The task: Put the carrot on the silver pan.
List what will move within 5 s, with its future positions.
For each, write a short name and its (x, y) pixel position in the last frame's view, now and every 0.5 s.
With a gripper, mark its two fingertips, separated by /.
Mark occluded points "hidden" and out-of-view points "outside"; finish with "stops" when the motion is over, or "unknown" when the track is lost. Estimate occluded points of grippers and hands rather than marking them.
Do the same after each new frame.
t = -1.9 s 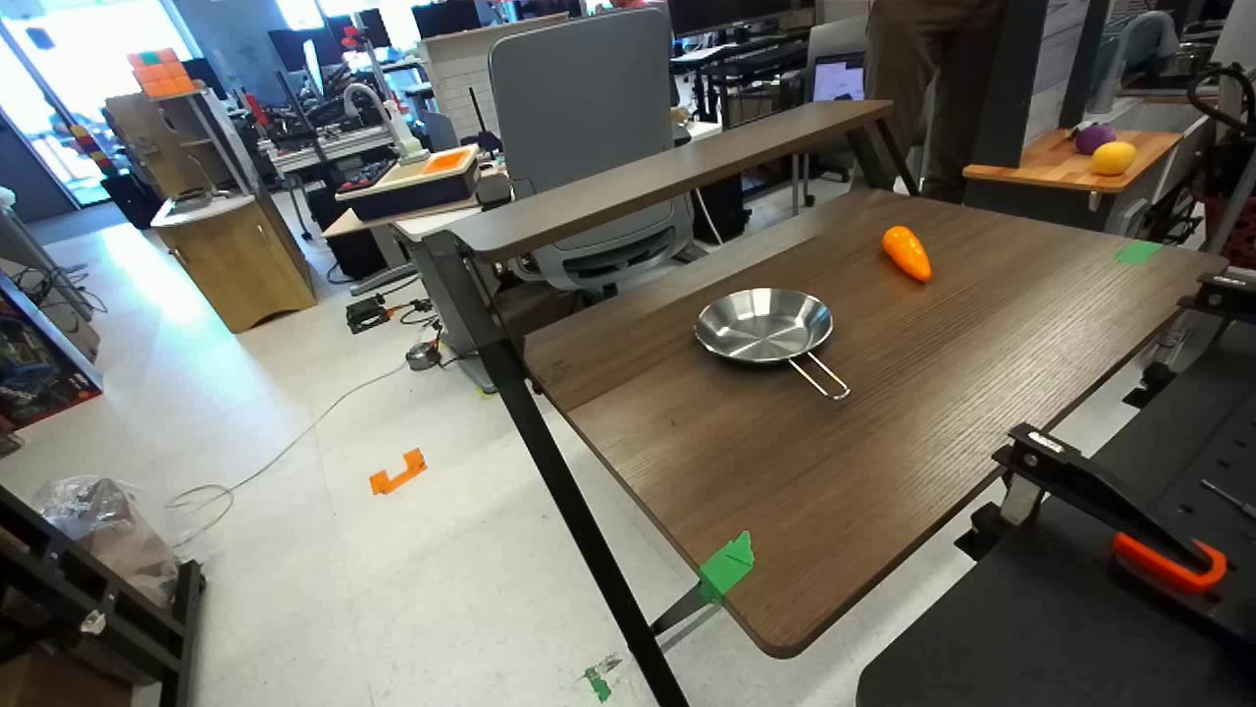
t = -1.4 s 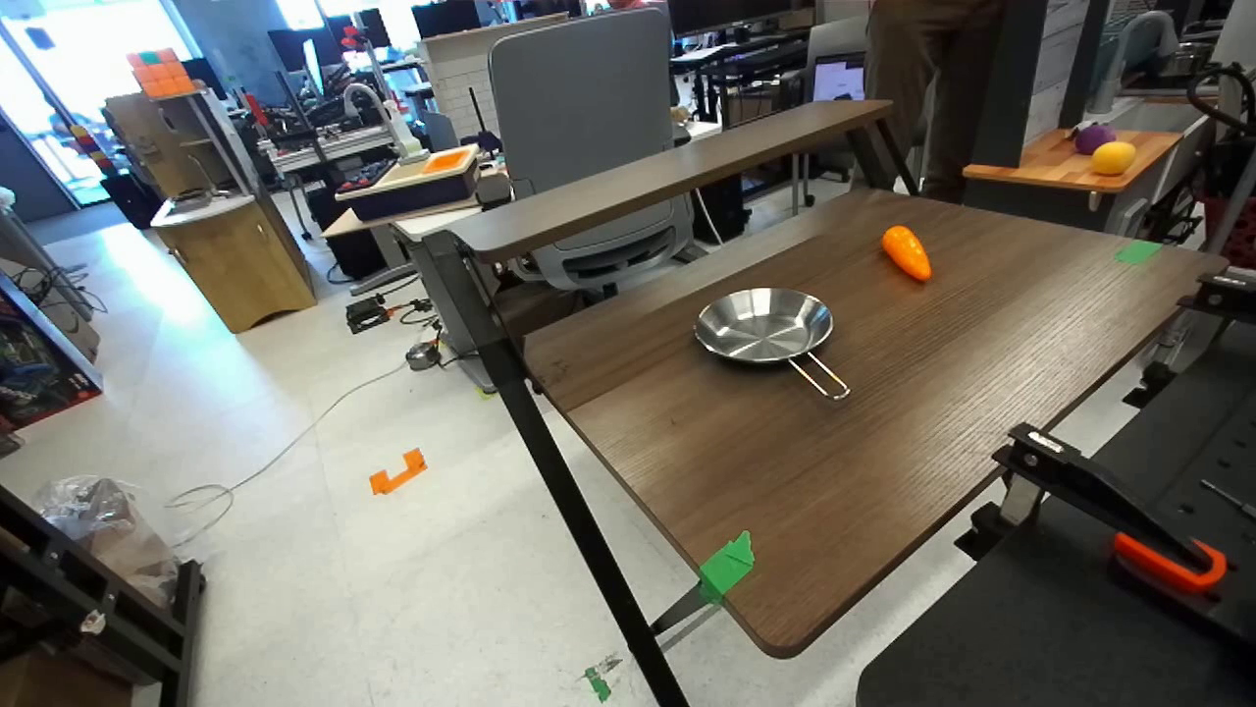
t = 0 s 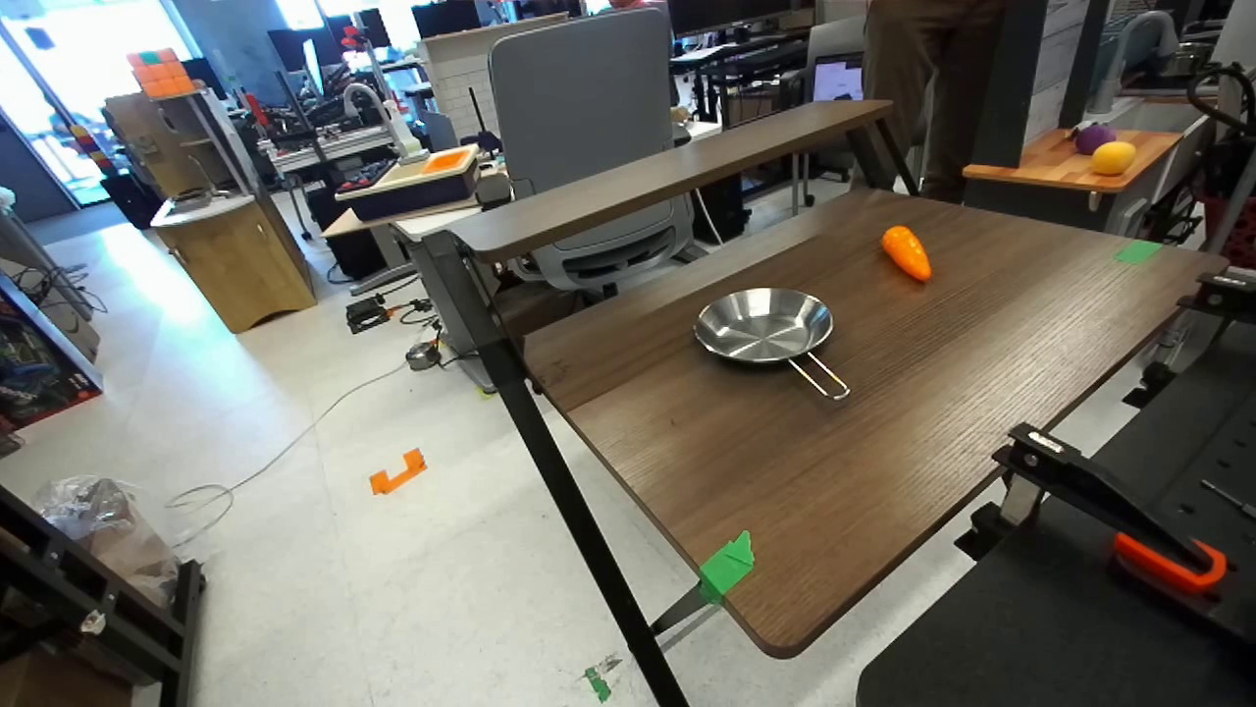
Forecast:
gripper: outside outside outside outside outside outside outside/(861, 9) (858, 25)/(776, 47) (859, 50)/(777, 74) (904, 76)/(816, 107) (968, 85)/(876, 121)

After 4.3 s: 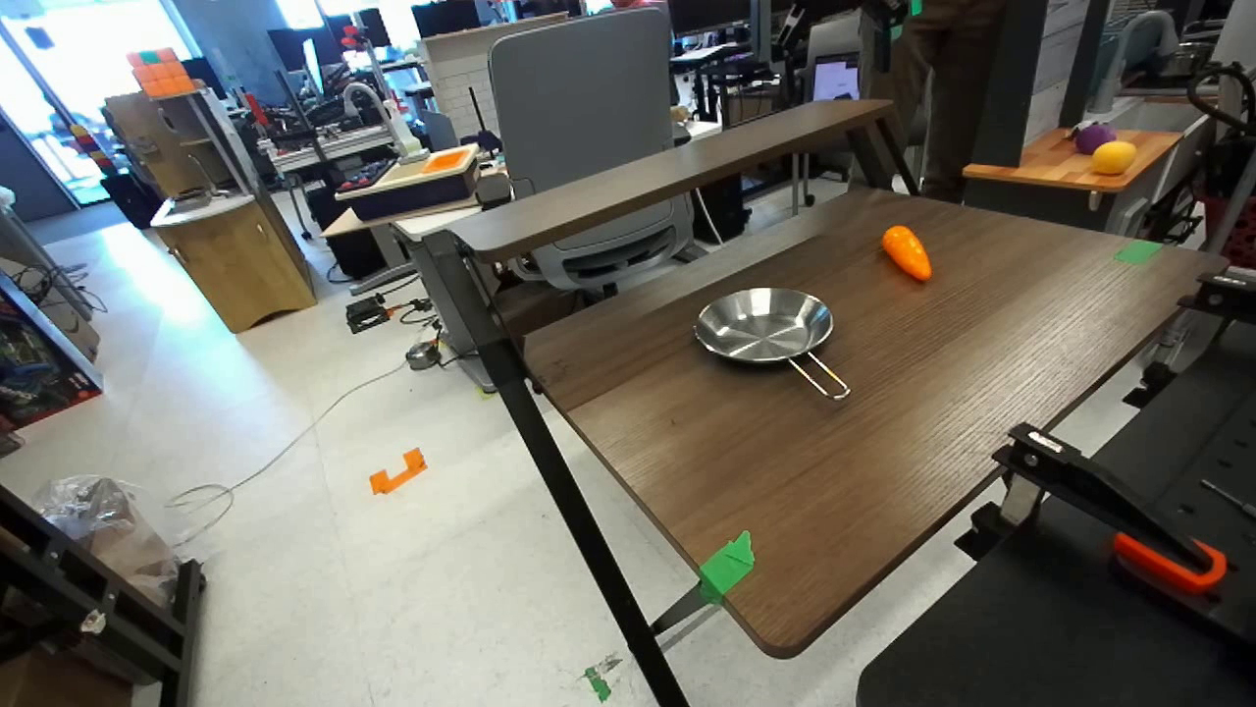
gripper: (880, 71)/(796, 98) (937, 78)/(847, 113) (994, 95)/(903, 134) (999, 142)/(913, 180) (972, 151)/(896, 188) (939, 167)/(871, 207) (923, 194)/(858, 235) (923, 209)/(859, 250) (933, 224)/(870, 265) (933, 224)/(870, 265) (922, 243)/(892, 263)

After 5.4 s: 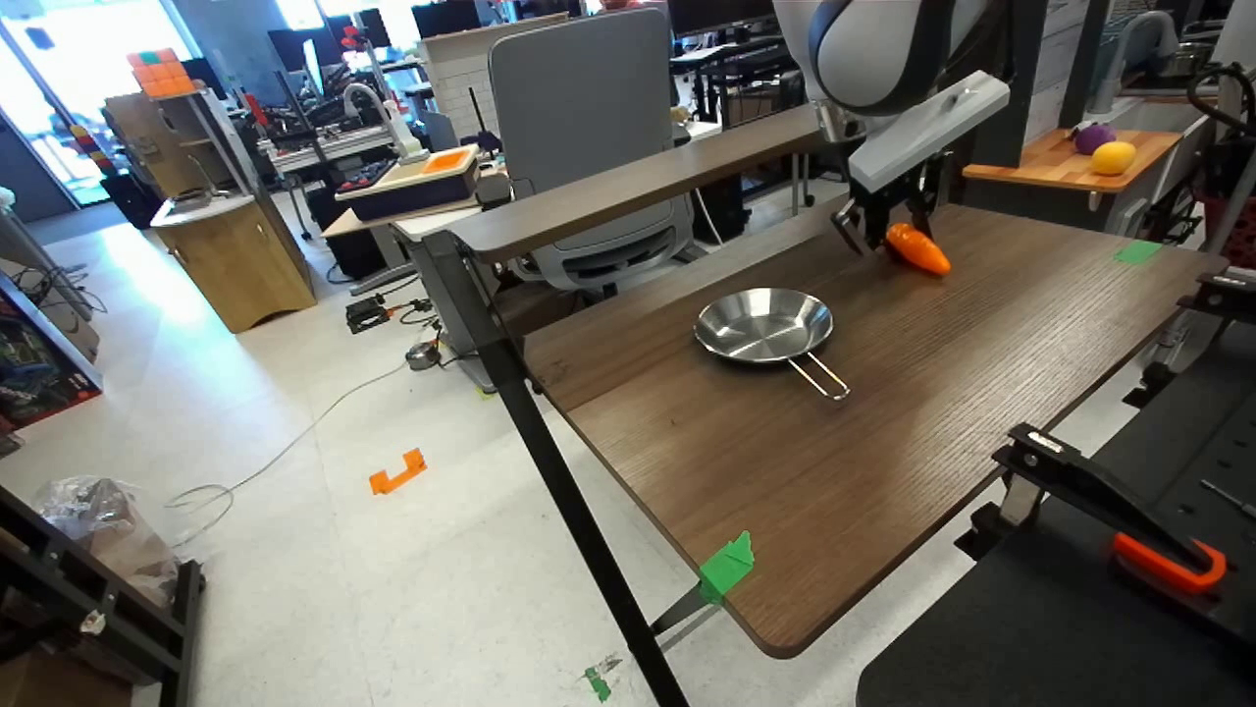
orange toy carrot: (914, 247) (887, 188) (835, 135) (808, 109) (796, 107) (790, 116) (783, 124) (788, 153) (797, 190) (799, 220) (796, 245)
gripper: (925, 240)/(898, 258) (898, 183)/(871, 200) (843, 128)/(815, 144) (811, 103)/(782, 119) (796, 98)/(765, 114) (743, 103)/(710, 116) (761, 116)/(727, 126) (798, 161)/(769, 172) (789, 186)/(764, 200) (800, 237)/(782, 256) (795, 257)/(782, 277)

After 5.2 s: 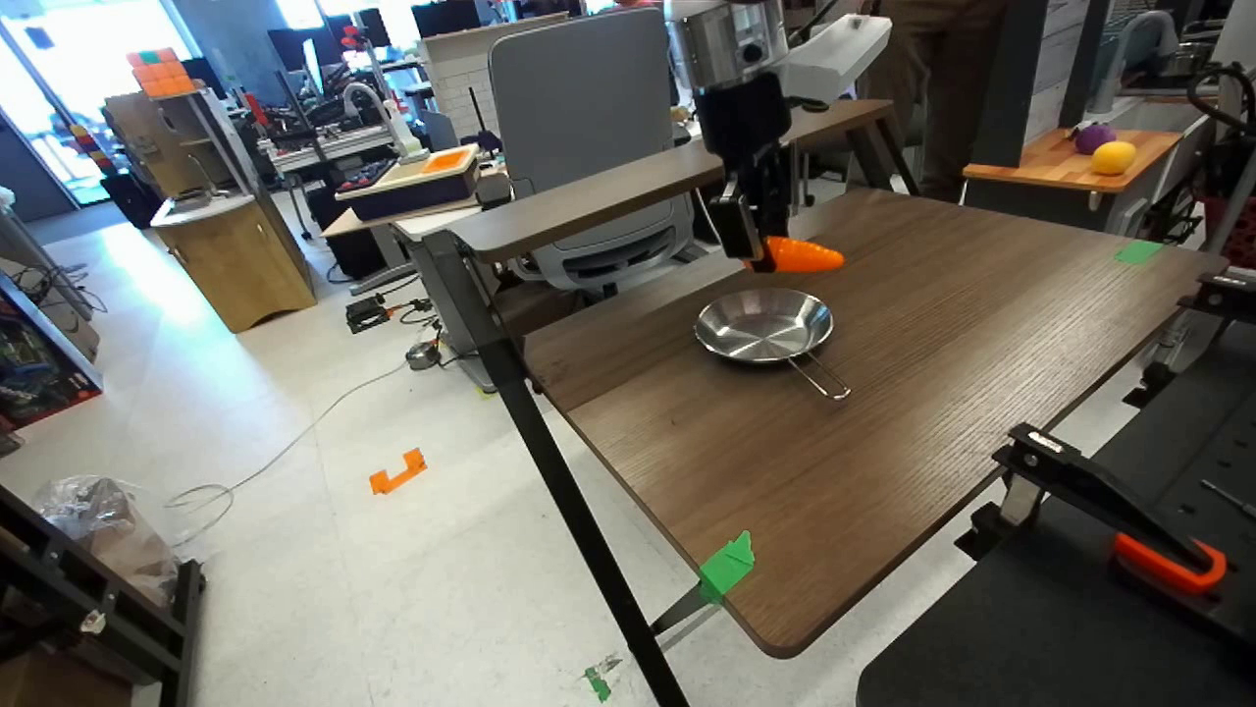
orange toy carrot: (795, 255) (780, 258) (773, 262) (769, 269) (760, 324) stops
gripper: (780, 255)/(767, 274) (758, 255)/(746, 275) (758, 263)/(746, 283) (753, 264)/(741, 286) (755, 244)/(730, 291) (743, 248)/(718, 297) stops

